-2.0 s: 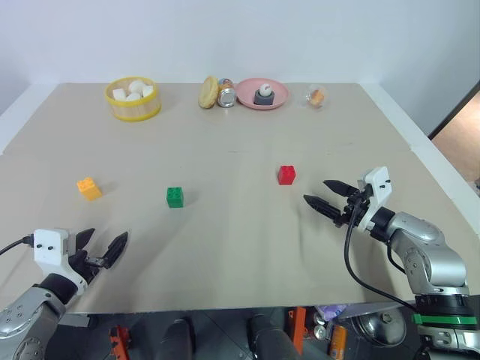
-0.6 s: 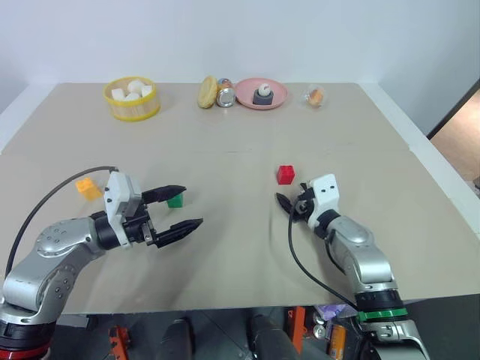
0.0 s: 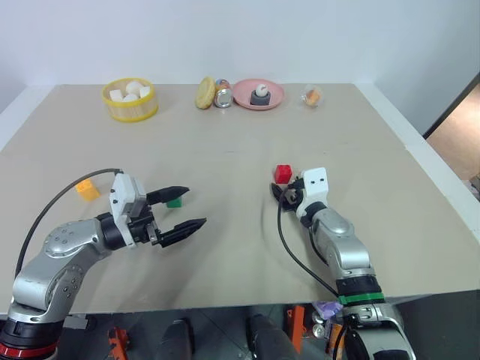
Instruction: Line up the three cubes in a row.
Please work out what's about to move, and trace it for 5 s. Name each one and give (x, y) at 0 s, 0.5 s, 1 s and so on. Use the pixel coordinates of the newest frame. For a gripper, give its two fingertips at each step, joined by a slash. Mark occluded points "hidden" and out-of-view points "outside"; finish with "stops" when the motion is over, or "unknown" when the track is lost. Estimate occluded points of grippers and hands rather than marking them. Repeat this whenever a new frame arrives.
red cube: (283, 174) (283, 174) (281, 171) (273, 201) (277, 225) (282, 232) (281, 235) (282, 235) (282, 236) (290, 237) (283, 236)
green cube: (173, 197) (173, 197) (173, 197) (174, 197) (174, 197) (174, 197) (174, 197) (174, 197) (174, 197) (184, 196) (175, 196)
yellow cube: (87, 189) (87, 189) (87, 189) (88, 188) (89, 188) (89, 188) (89, 188) (89, 188) (89, 188) (101, 184) (89, 187)
left gripper: (190, 189)/(207, 219) (188, 190)/(206, 220) (179, 180)/(198, 209) (172, 202)/(186, 232) (168, 215)/(180, 246) (169, 216)/(179, 250) (171, 218)/(179, 254) (171, 215)/(179, 250) (171, 212)/(180, 246) (154, 218)/(165, 250) (140, 224)/(161, 245)
right gripper: (295, 177)/(271, 183) (293, 173)/(270, 178) (289, 173)/(275, 177) (280, 197)/(270, 210) (282, 217)/(275, 235) (286, 223)/(281, 242) (283, 224)/(281, 246) (279, 221)/(280, 250) (276, 218)/(280, 252) (303, 221)/(310, 254) (323, 134)/(312, 157)

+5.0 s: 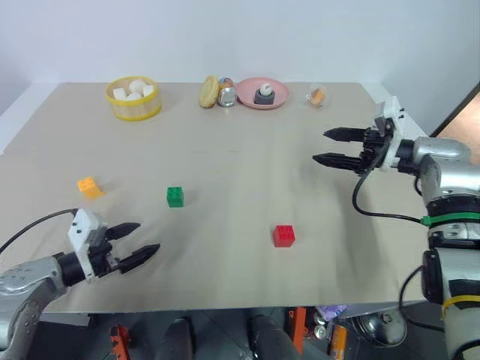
green cube: (175, 196) (179, 194) (181, 193) (179, 195) (181, 194) (185, 192) (198, 207) (222, 229) (238, 232) (244, 234) (242, 236)
yellow cube: (89, 187) (96, 184) stops
left gripper: (140, 224)/(161, 245) (151, 206)/(170, 225) (164, 189)/(183, 207) (174, 187)/(190, 207) (174, 190)/(186, 206) (179, 193)/(188, 201) (192, 205)/(199, 217) (216, 223)/(221, 239) (232, 225)/(236, 241) (237, 225)/(240, 245) (235, 224)/(238, 249)
right gripper: (323, 134)/(312, 157) (289, 145)/(281, 173) (268, 150)/(262, 180) (269, 149)/(261, 179) (268, 150)/(260, 180) (268, 149)/(260, 179) (278, 162)/(274, 194) (297, 185)/(299, 222) (304, 192)/(305, 229) (303, 191)/(304, 228) (302, 188)/(302, 225)

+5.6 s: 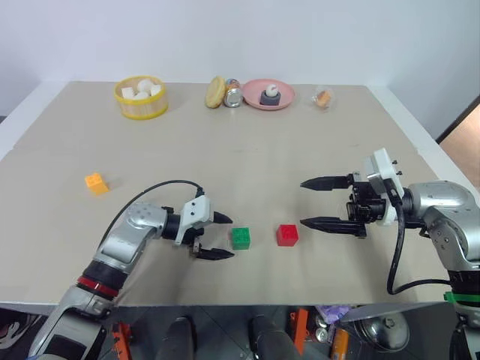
yellow cube: (96, 184) (96, 184) (95, 184) (93, 185) (98, 183) (107, 180) (135, 180) (165, 214) (194, 234) (190, 237) (190, 240)
left gripper: (233, 221)/(235, 254) (176, 215)/(190, 238) (123, 207)/(148, 220) (79, 194)/(112, 200) (83, 189)/(112, 192) (98, 183)/(119, 185) (129, 181)/(144, 184) (159, 212)/(175, 225) (189, 228)/(201, 247) (185, 231)/(195, 249) (185, 233)/(195, 252)
right gripper: (300, 185)/(300, 221) (289, 173)/(286, 208) (277, 165)/(272, 199) (266, 164)/(263, 198) (265, 162)/(261, 197) (266, 161)/(262, 194) (270, 161)/(267, 195) (283, 177)/(286, 216) (279, 196)/(289, 242) (278, 196)/(286, 240) (277, 196)/(283, 238)

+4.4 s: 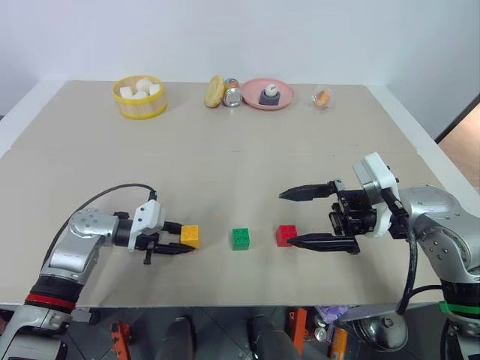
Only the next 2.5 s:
left gripper: (185, 229)/(196, 248) (184, 235)/(193, 254) (191, 227)/(201, 246) (191, 229)/(200, 249) (189, 230)/(199, 250) (197, 225)/(199, 256)

